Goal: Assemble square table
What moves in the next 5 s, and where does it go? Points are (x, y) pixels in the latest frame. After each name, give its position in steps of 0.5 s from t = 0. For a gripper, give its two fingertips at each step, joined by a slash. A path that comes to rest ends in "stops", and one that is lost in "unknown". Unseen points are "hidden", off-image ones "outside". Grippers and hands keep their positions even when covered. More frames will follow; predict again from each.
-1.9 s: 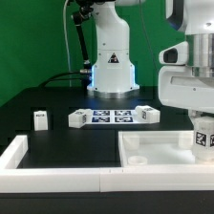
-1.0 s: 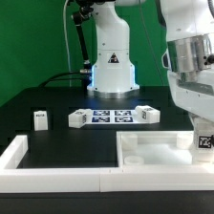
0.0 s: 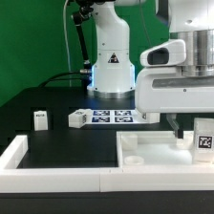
gripper: (181, 138)/outside (192, 138)/(211, 139) (199, 136)/(211, 142) (205, 136)/(208, 143) (198, 134)/outside (188, 138)/outside (199, 139)/outside (199, 139)/(212, 144) (203, 137)/(204, 144) (205, 136)/(206, 145) (199, 134)/outside

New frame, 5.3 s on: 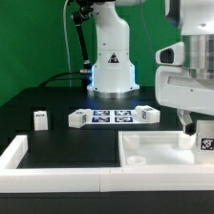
gripper: (194, 135)/outside (195, 137)/outside (202, 138)/outside (201, 138)/outside (204, 138)/(211, 144) (209, 138)/(208, 144) (210, 133)/(208, 146) (208, 112)/(207, 123) (208, 113)/(207, 124) (191, 103)/(198, 112) (184, 104)/(206, 111)

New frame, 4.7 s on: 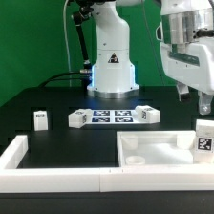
gripper: (189, 103)/(202, 112) (181, 107)/(208, 111) (168, 108)/(200, 108) (164, 110)/(197, 107) (158, 115)/(186, 110) (154, 114)/(180, 108) (149, 112)/(171, 106) (140, 118)/(163, 112) (139, 118)/(162, 113) (140, 117)/(158, 114) (143, 117)/(153, 115)

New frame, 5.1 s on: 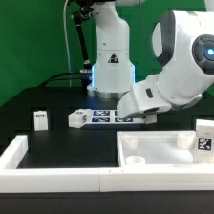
white table leg: (145, 114) (144, 106) (138, 92) (139, 90) (133, 86) (130, 94) (136, 99) (138, 102) (127, 107) (131, 111) (136, 116)
gripper: (143, 117)/(153, 115) (142, 102)/(153, 100) (133, 94)/(145, 92) (135, 88)/(148, 86) (126, 80)/(141, 79) (118, 84)/(134, 84) (136, 88)/(154, 87) (132, 89)/(150, 88) (111, 100)/(129, 97) (123, 105)/(142, 103) (136, 107)/(154, 106)

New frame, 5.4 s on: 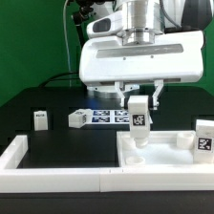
white table leg: (139, 120) (133, 124) (137, 132) (137, 133) (134, 136) (133, 139) stops
gripper: (131, 109)/(149, 108) (122, 112)/(141, 112) (126, 122)/(145, 122) (129, 121)/(148, 121) (125, 123)/(143, 123) (127, 127)/(145, 127) (116, 127)/(156, 128) (116, 127)/(156, 128) (116, 125)/(158, 124) (114, 131)/(154, 128) (124, 134)/(148, 133)

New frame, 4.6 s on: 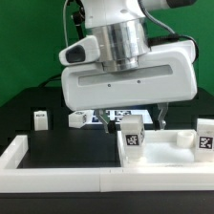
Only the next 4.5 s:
white table leg: (133, 139) (134, 140) (135, 140) (137, 139) stops
gripper: (115, 133)/(155, 130) (127, 133)/(144, 133) (128, 133)/(141, 136) (139, 133)/(142, 138) (135, 132)/(143, 139) (126, 132)/(154, 138) (119, 134)/(159, 135) (128, 135)/(144, 136) (130, 134)/(136, 138) (131, 134)/(132, 139)

